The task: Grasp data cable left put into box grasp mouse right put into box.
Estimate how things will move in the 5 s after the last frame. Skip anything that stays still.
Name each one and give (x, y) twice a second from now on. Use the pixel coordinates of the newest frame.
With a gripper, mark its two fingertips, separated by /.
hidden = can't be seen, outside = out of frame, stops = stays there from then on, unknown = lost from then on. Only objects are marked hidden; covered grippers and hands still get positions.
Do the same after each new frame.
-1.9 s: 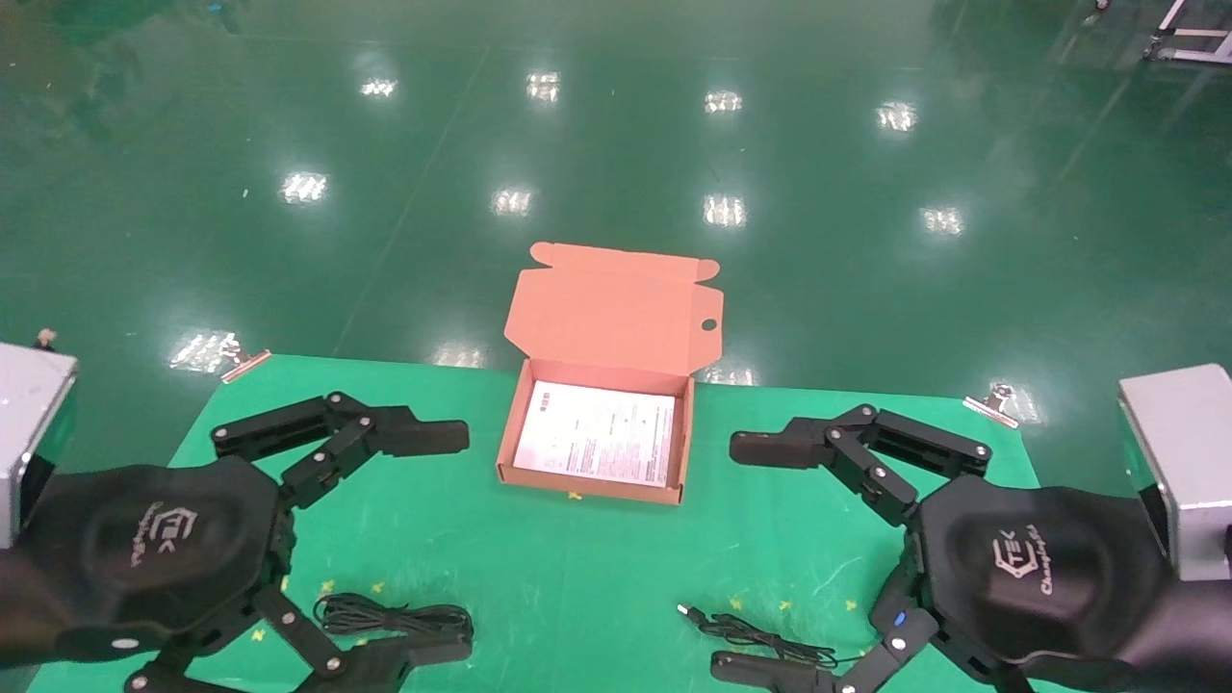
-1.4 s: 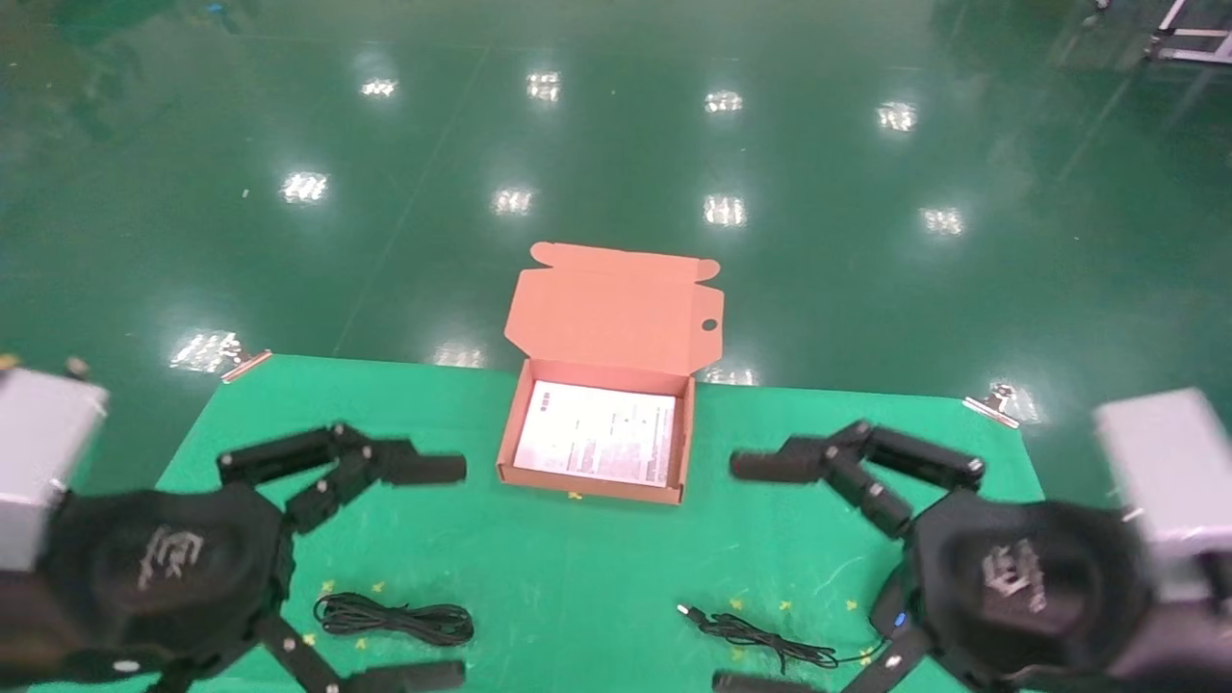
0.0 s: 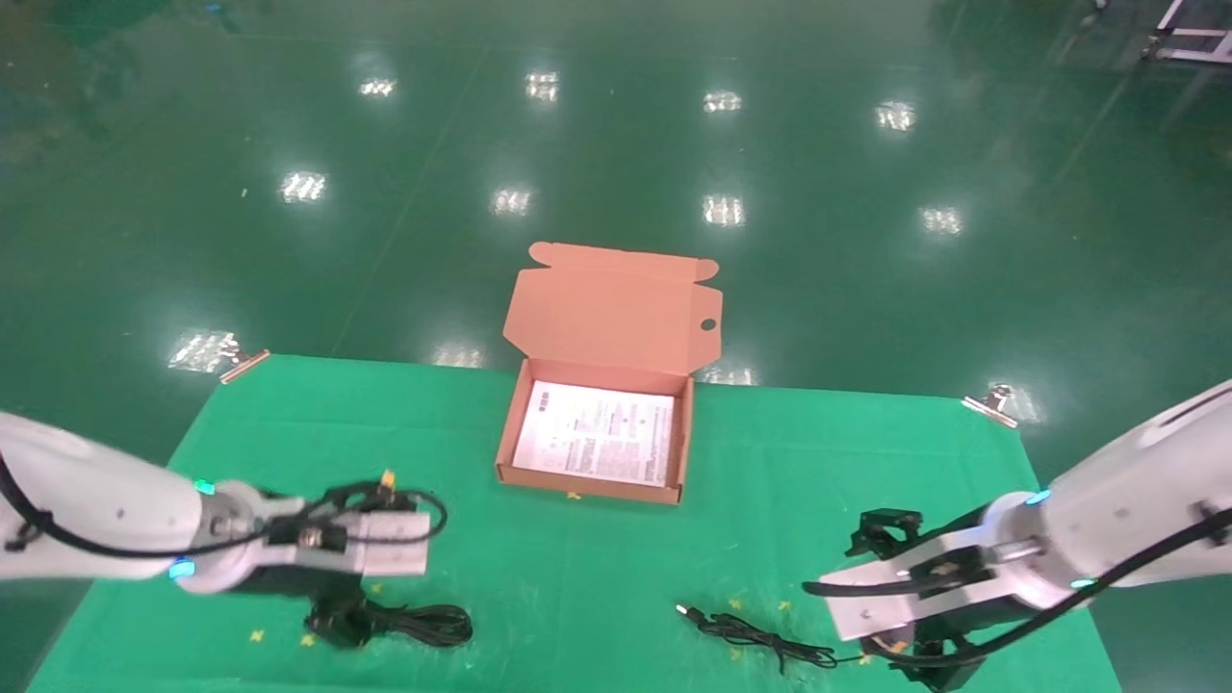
coiled black data cable: (393, 618) (393, 618) (393, 618) (393, 618) (393, 618) (395, 614) (396, 589) (419, 468) (489, 266) (499, 212) (416, 248)
black wired mouse: (899, 604) (899, 604) (899, 604) (899, 604) (899, 604) hidden hidden (832, 495) (764, 243) (641, 206) (666, 275)
robot's left gripper: (381, 630)/(397, 546) (374, 666)/(386, 585) (373, 665)/(380, 587) (373, 660)/(379, 584) (375, 655)/(380, 589) (379, 642)/(383, 605) (383, 621)/(384, 608) (400, 472)/(401, 463) (466, 289)/(466, 280) (472, 231)/(472, 222) (397, 262)/(396, 253)
robot's right gripper: (899, 672)/(858, 582) (855, 688)/(828, 601) (822, 690)/(803, 607) outside/(796, 614) (812, 687)/(797, 618) (806, 670)/(798, 632) (803, 645)/(801, 635) (824, 457)/(825, 452) (728, 190)/(729, 185) (651, 102)/(653, 95) (633, 161)/(634, 155)

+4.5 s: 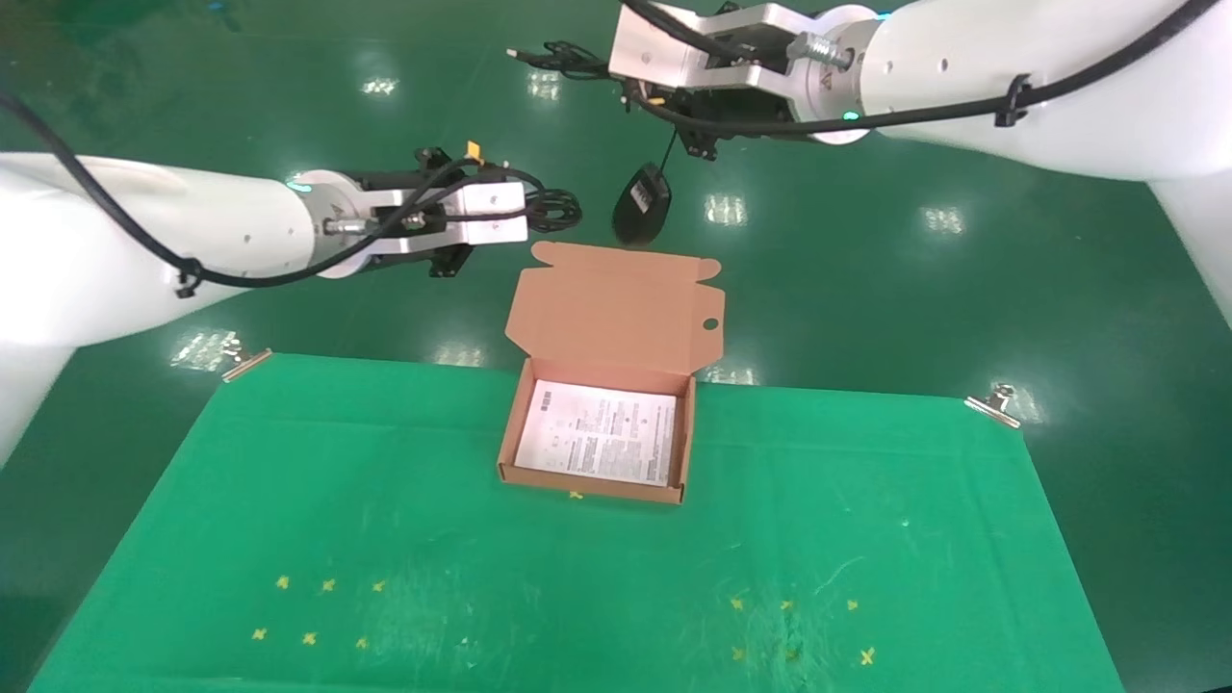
coiled black data cable: (499, 212) (416, 248) (383, 260) (356, 270) (356, 270) (356, 270) (375, 283) (481, 323) (588, 366) (612, 399) (622, 411)
black wired mouse: (641, 206) (666, 275) (631, 337) (597, 397) (569, 425) (575, 447) (587, 450) stops
robot's left gripper: (472, 231)/(472, 222) (397, 262)/(396, 253) (331, 287)/(330, 278) (330, 288)/(329, 279) (330, 288)/(329, 279) (329, 288)/(328, 279) (349, 300)/(348, 291) (456, 339)/(455, 330) (567, 384)/(568, 376) (589, 409)/(590, 401) (582, 394)/(584, 380)
robot's right gripper: (651, 102)/(653, 95) (633, 161)/(634, 155) (601, 250)/(602, 245) (564, 326)/(565, 321) (554, 366)/(555, 361) (596, 415)/(598, 411) (606, 424)/(608, 418) (657, 377)/(666, 354) (741, 346)/(761, 293) (771, 354)/(797, 280) (772, 346)/(799, 270)

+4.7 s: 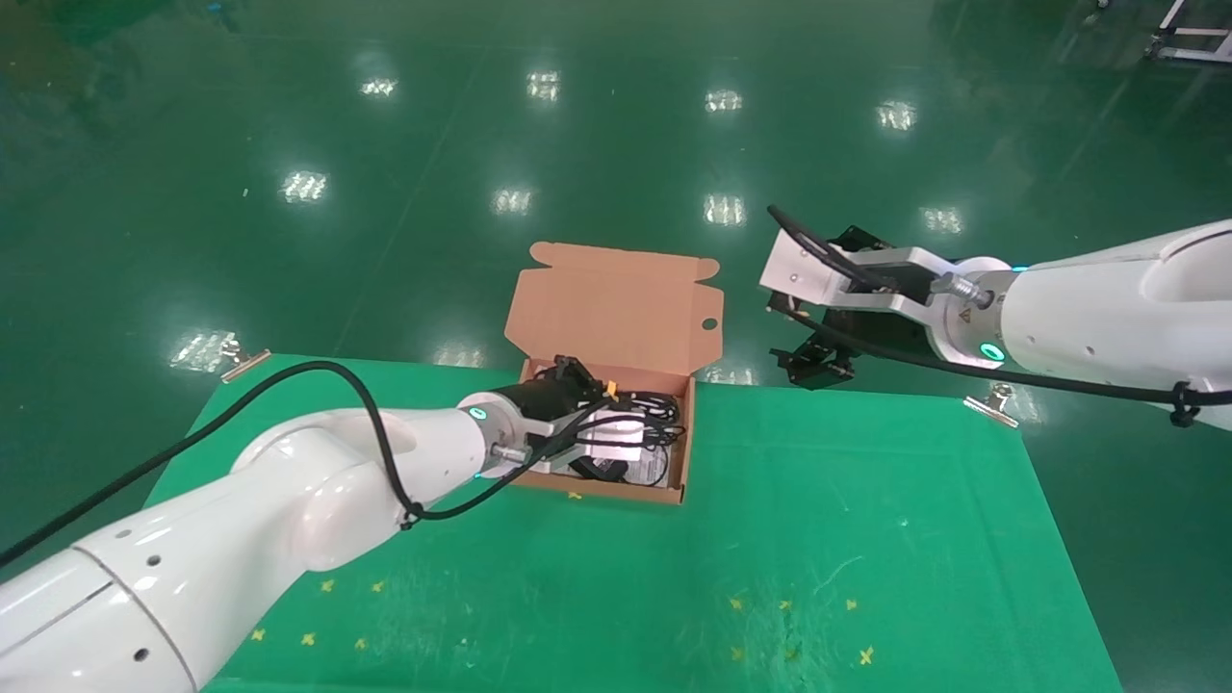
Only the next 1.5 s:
robot's left gripper: (589, 410)/(590, 401) (572, 358)/(573, 337) (540, 320)/(531, 271) (535, 418)/(510, 354)
robot's right gripper: (772, 355)/(800, 279) (775, 322)/(804, 243) (787, 306)/(815, 224) (749, 433)/(778, 357)

